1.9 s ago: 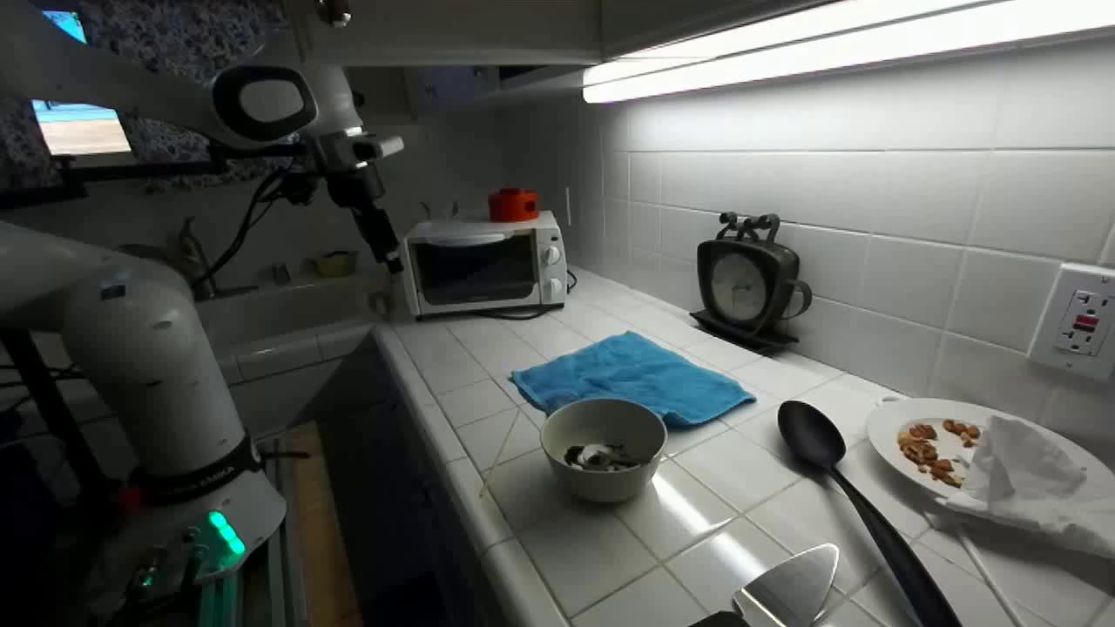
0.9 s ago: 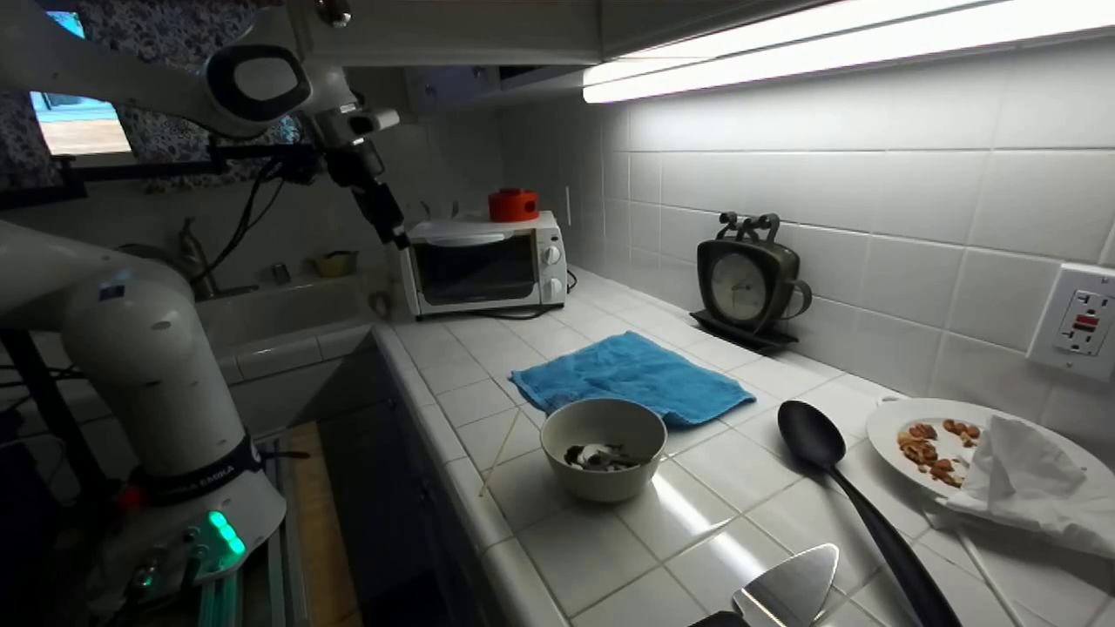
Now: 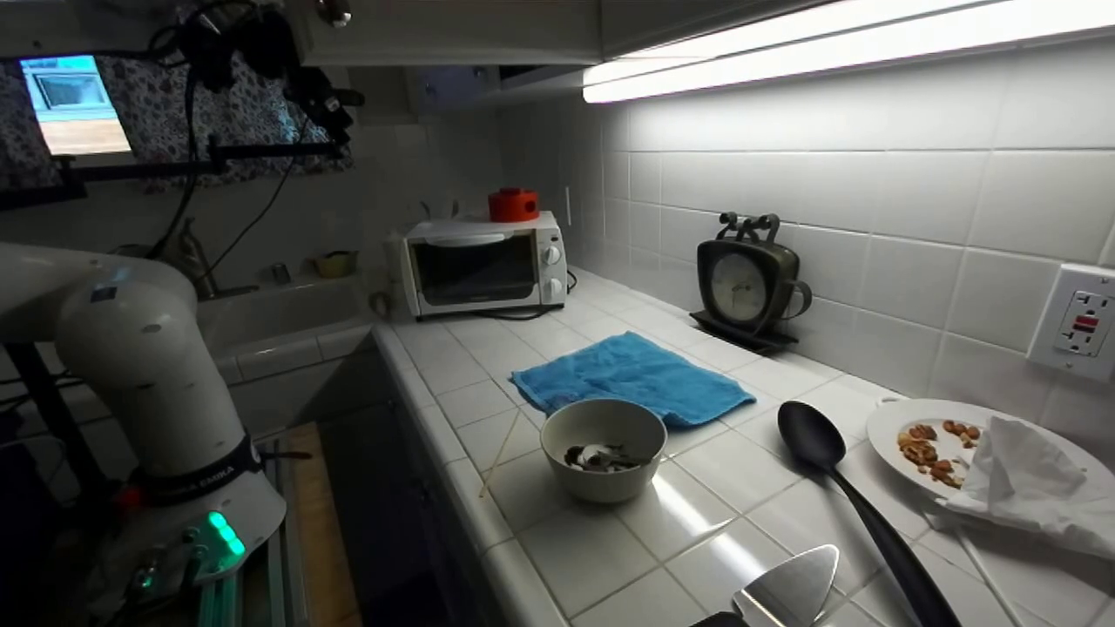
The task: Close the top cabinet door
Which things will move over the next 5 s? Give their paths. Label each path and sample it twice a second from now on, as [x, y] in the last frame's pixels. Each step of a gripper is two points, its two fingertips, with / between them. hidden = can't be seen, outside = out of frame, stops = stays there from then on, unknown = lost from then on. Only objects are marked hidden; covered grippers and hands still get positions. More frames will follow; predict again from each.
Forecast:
gripper: [349, 125]/[348, 141] [338, 104]/[353, 120] [315, 62]/[345, 85] [282, 6]/[324, 38] outside outside outside outside outside outside outside

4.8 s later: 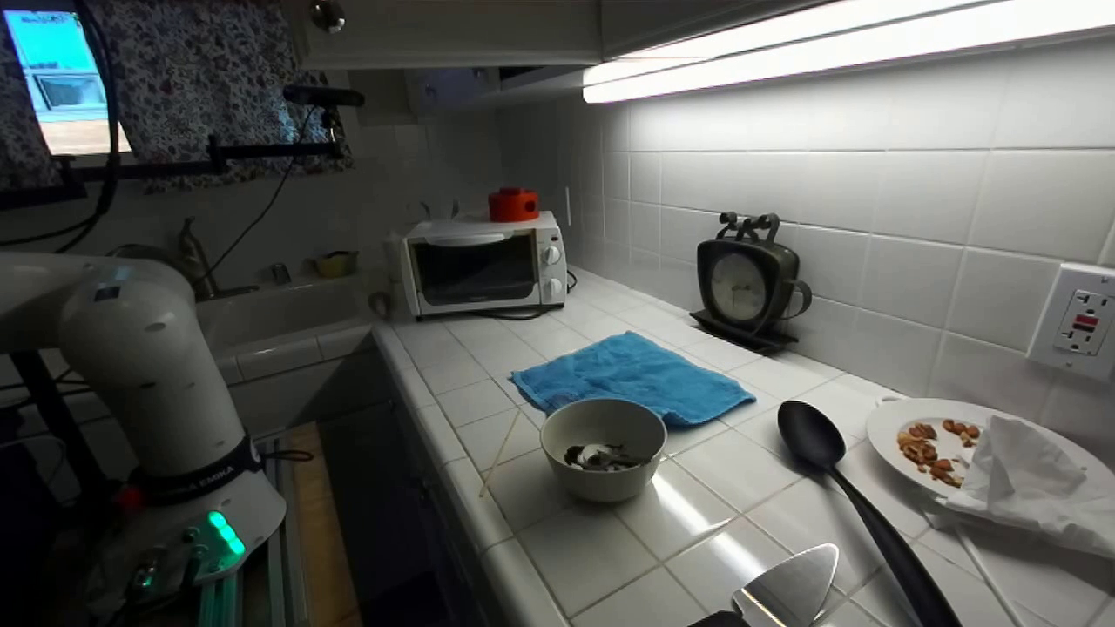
white cabinet door: [444, 33] [444, 34] [446, 35] [454, 37] [462, 37] [469, 38] [475, 38] [481, 38] [486, 38] stops
gripper: outside outside outside outside outside/[341, 11] outside/[339, 15] outside/[346, 2] outside/[362, 3] outside/[378, 11] [426, 4]/[384, 25] [432, 6]/[390, 28]

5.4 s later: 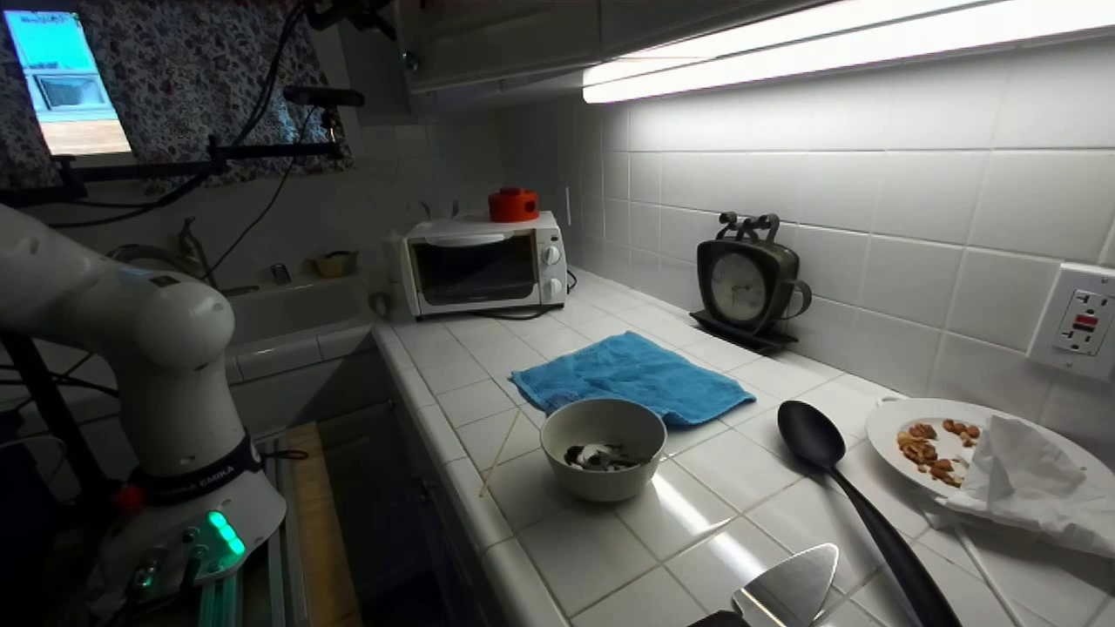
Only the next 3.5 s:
white cabinet door: [497, 38] [506, 38] [513, 38] [521, 38] [537, 38] stops
gripper: [439, 11]/[398, 34] [447, 30]/[407, 51] [439, 48]/[402, 70] [417, 49]/[387, 75] [398, 30]/[374, 61] [393, 29]/[380, 58] [391, 66]/[384, 86] [388, 94]/[383, 106]

